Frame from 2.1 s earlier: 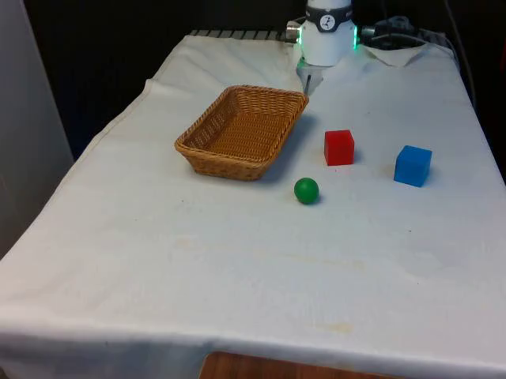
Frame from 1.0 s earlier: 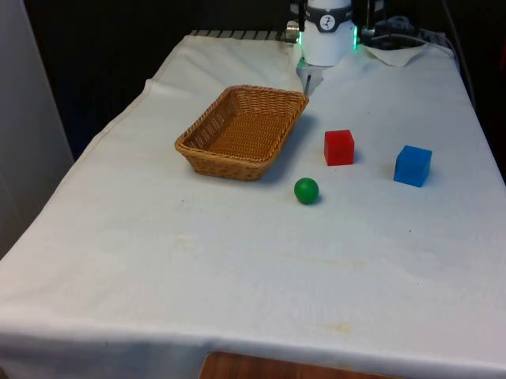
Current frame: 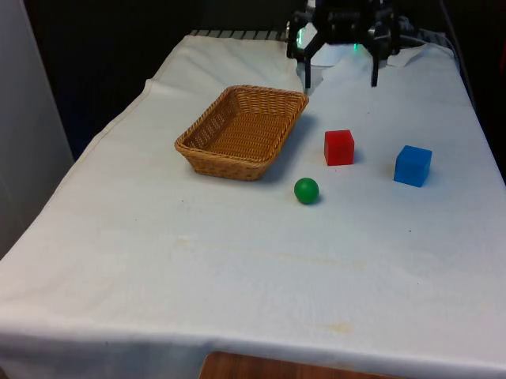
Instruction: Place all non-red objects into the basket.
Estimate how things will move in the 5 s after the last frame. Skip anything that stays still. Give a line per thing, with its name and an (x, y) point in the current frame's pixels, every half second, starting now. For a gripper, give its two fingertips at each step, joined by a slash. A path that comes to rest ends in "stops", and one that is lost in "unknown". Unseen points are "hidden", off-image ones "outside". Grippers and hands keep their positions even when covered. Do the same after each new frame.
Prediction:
black two-finger gripper: (308, 88)/(374, 86) (294, 119)/(357, 118) (285, 144)/(346, 141) (283, 163)/(342, 160) (286, 178)/(342, 173) (287, 191)/(342, 184) (287, 198)/(341, 190) (282, 200)/(337, 193) (282, 201)/(336, 193) (288, 202)/(331, 196) (296, 195)/(325, 191)

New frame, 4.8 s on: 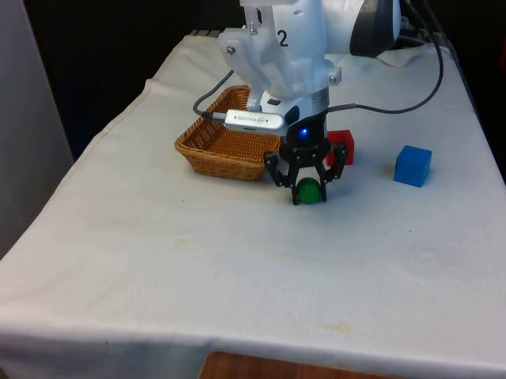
green ball: (308, 190) (309, 167) (310, 144) (297, 130) (275, 118) (261, 110) (251, 110) (243, 123) (244, 134) (258, 138) (265, 139)
black two-finger gripper: (296, 205)/(324, 201) (296, 182)/(325, 178) (296, 159)/(327, 155) (283, 145)/(314, 141) (262, 133)/(292, 128) (248, 124)/(277, 119) (238, 124)/(266, 119) (231, 136)/(257, 133) (222, 142)/(256, 139) (215, 137)/(263, 133) (214, 121)/(265, 116)

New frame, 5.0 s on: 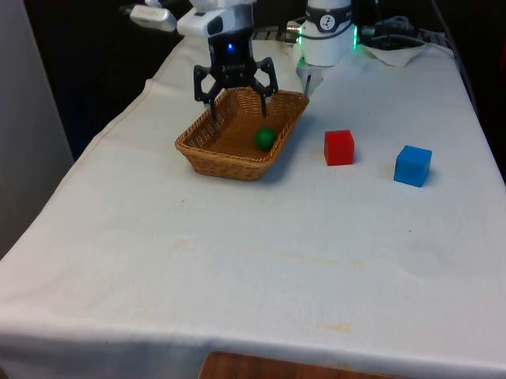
black two-finger gripper: (214, 121)/(265, 116) (217, 100)/(268, 92) (242, 75)/(294, 66) (248, 69)/(301, 61) (261, 57)/(315, 50) (286, 51)/(340, 43) (313, 56)/(366, 47) (334, 71)/(387, 62) (339, 89)/(392, 81) (334, 107)/(386, 100) (326, 124)/(378, 118)

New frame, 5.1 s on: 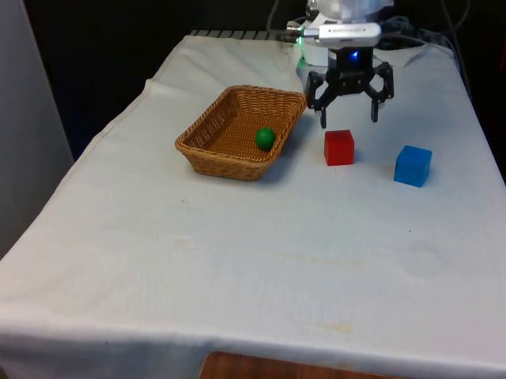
red cube: (339, 148) (339, 148) (339, 148) (339, 148) (341, 148) (345, 139) (345, 119) (342, 100) (326, 84) (310, 78) (293, 79)
black two-finger gripper: (323, 128)/(375, 122) (319, 140)/(369, 135) (319, 147)/(367, 141) (320, 152)/(368, 146) (324, 156)/(366, 151) (330, 150)/(361, 147) (329, 130)/(361, 127) (326, 111)/(357, 108) (311, 95)/(342, 92) (296, 89)/(326, 86) (279, 90)/(309, 86)

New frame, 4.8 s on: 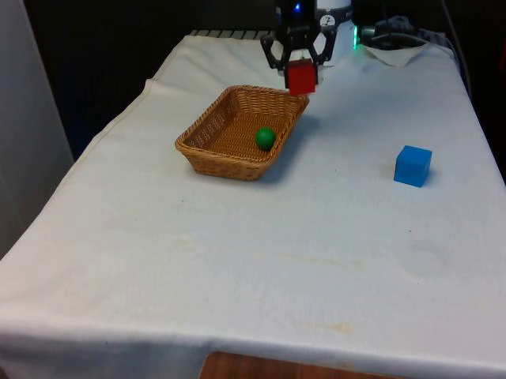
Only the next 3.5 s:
red cube: (301, 77) (281, 81) (270, 96) (259, 111) (259, 114) stops
black two-finger gripper: (287, 88)/(317, 84) (267, 92)/(296, 89) (257, 105)/(285, 103) (246, 118)/(274, 117) (242, 112)/(278, 111) (237, 107)/(283, 106) (249, 92)/(297, 89) (261, 77)/(311, 73)

